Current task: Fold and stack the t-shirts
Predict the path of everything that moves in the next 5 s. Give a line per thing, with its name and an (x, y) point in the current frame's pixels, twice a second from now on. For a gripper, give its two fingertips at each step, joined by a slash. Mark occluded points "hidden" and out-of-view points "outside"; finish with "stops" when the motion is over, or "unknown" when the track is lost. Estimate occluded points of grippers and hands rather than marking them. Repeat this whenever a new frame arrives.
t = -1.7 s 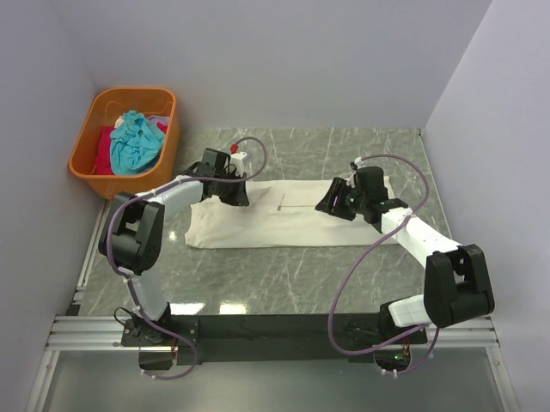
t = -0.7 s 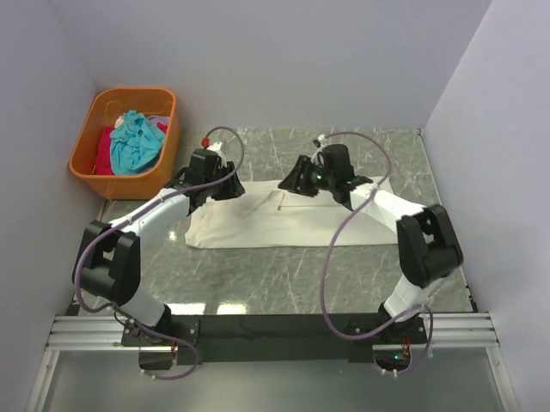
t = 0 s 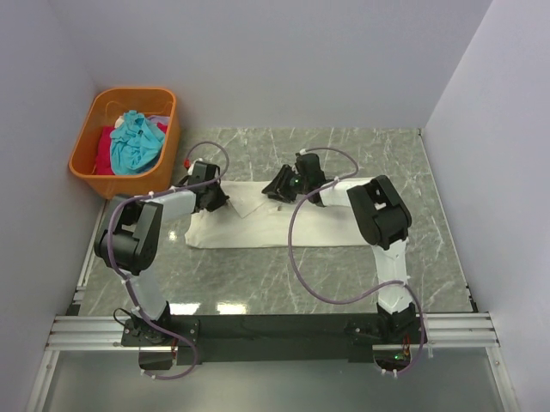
white t-shirt: (290, 215) (290, 215) (290, 215) (294, 218) (294, 221) (290, 220) (290, 220) (282, 221) (267, 220) stops
robot's left gripper: (226, 201)/(226, 201) (218, 199)/(226, 194) (231, 206)/(242, 200) (240, 192)/(248, 189) (246, 170)/(259, 169) (236, 165)/(258, 163) (236, 180)/(254, 172) (240, 188)/(256, 183) (238, 172)/(259, 170) (227, 161)/(251, 155) (212, 256)/(237, 248)
robot's right gripper: (263, 192)/(269, 196) (279, 188)/(288, 190) (312, 216)/(323, 217) (316, 241)/(327, 239) (259, 270)/(267, 266) (265, 251)/(275, 246) (302, 262)/(312, 257) (288, 268)/(294, 265) (239, 272)/(245, 268) (269, 263)/(279, 257) (304, 275)/(319, 272)

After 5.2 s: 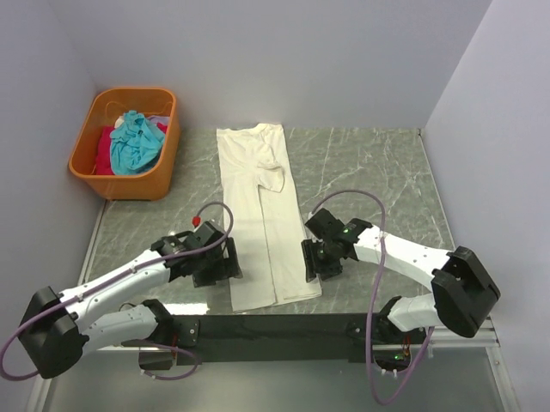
white t-shirt: (264, 220) (264, 220) (262, 221) (263, 222) (259, 195) (256, 189) stops
robot's left gripper: (216, 282)/(241, 274) (224, 300)/(245, 296) (236, 303)/(236, 303) (240, 297)/(240, 297) (225, 230)/(225, 230) (224, 210)/(224, 210) (220, 210)/(227, 207) (229, 211)/(245, 207) (235, 238)/(239, 237) (235, 238)/(238, 237) (233, 223)/(243, 220)
robot's right gripper: (306, 280)/(320, 278) (309, 287)/(320, 285) (314, 289)/(314, 289) (314, 289)/(314, 289) (303, 223)/(303, 223) (298, 202)/(298, 202) (295, 202)/(298, 202) (289, 201)/(296, 200) (278, 219)/(281, 219) (276, 190)/(279, 190) (285, 178)/(290, 179)

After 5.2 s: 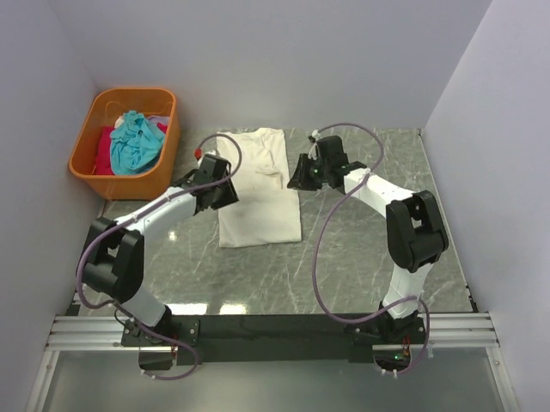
robot's left gripper: (229, 202)/(238, 199) (226, 197)/(230, 194) (217, 199)/(231, 190) (225, 237)/(227, 236) (222, 239)/(223, 239) (219, 252)/(220, 249) (202, 211)/(216, 201) (208, 203)/(219, 198) (214, 204)/(216, 203) (214, 202)/(214, 202) (208, 204)/(208, 204)
robot's right gripper: (288, 185)/(293, 186) (287, 192)/(291, 194) (287, 189)/(291, 191) (249, 232)/(251, 233) (271, 230)/(273, 231) (289, 236)/(290, 237) (293, 195)/(301, 196) (292, 198)/(299, 199) (291, 199)/(292, 199) (286, 195)/(286, 195) (282, 192)/(282, 192)

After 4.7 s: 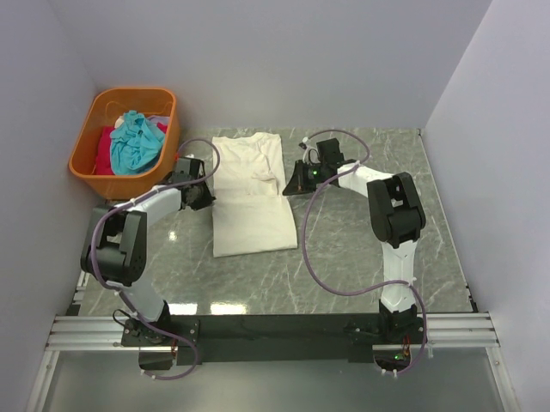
robot's left gripper: (213, 202)/(213, 202) (209, 205)/(209, 205) (212, 201)/(212, 201) (212, 200)/(213, 199) (205, 201)/(217, 195) (216, 230)/(225, 226) (208, 256)/(219, 248) (208, 259)/(224, 248) (216, 256)/(227, 251) (224, 252)/(224, 252) (224, 252)/(224, 252)
robot's right gripper: (283, 194)/(283, 194) (283, 195)/(283, 195) (286, 195)/(286, 195) (287, 195)/(288, 195) (289, 196)/(294, 197) (276, 231)/(282, 232) (292, 244)/(299, 247) (298, 238)/(312, 239) (292, 239)/(306, 239) (292, 241)/(305, 241) (290, 244)/(301, 243)

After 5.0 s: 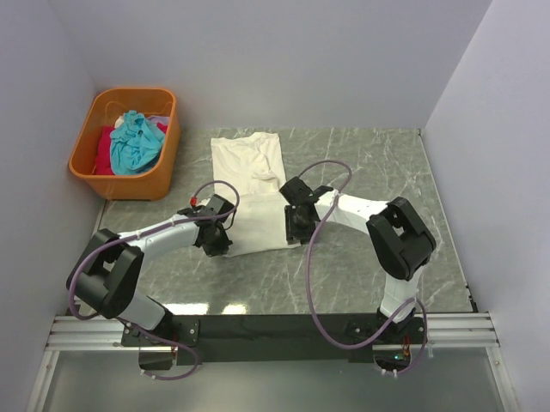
white t-shirt: (252, 196) (253, 202) (254, 214) (256, 222) (255, 217) (254, 212) (253, 208) (252, 203) stops
robot's left gripper: (224, 252)/(224, 252) (224, 257)/(224, 257) (231, 297)/(231, 297) (219, 245)/(219, 245) (214, 207)/(214, 207) (214, 202)/(214, 202) (213, 194)/(213, 194) (214, 189)/(214, 189) (215, 185)/(215, 185) (214, 191)/(221, 187) (214, 186)/(226, 181)
robot's right gripper: (289, 243)/(301, 243) (296, 247)/(296, 247) (315, 281)/(315, 281) (295, 224)/(295, 224) (284, 188)/(284, 188) (280, 183)/(280, 183) (278, 184)/(278, 184) (283, 183)/(283, 183) (285, 179)/(285, 179) (284, 182)/(289, 182) (277, 179)/(286, 177)

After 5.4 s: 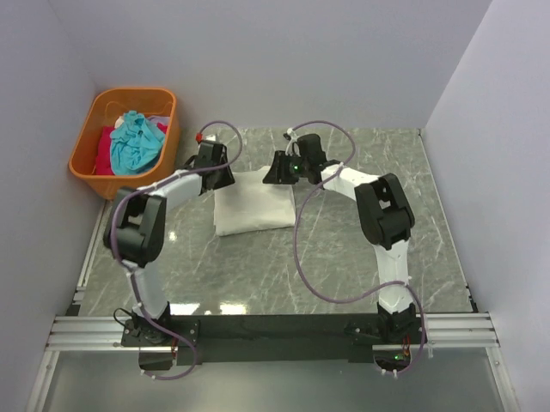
robot's left gripper: (226, 181)/(233, 178) (232, 169)/(238, 166) (220, 161)/(232, 154) (226, 227)/(228, 226) (225, 230)/(225, 230) (220, 218)/(221, 217) (226, 168)/(228, 167) (221, 172)/(223, 171) (192, 165)/(213, 151) (150, 198)/(177, 183) (152, 206)/(179, 192)
robot's right gripper: (263, 181)/(271, 181) (274, 166)/(279, 171) (270, 165)/(273, 169) (243, 213)/(246, 215) (268, 217)/(271, 219) (287, 217)/(289, 220) (284, 160)/(286, 162) (287, 171)/(289, 174) (297, 171)/(307, 177) (290, 196)/(303, 201) (285, 205)/(285, 205)

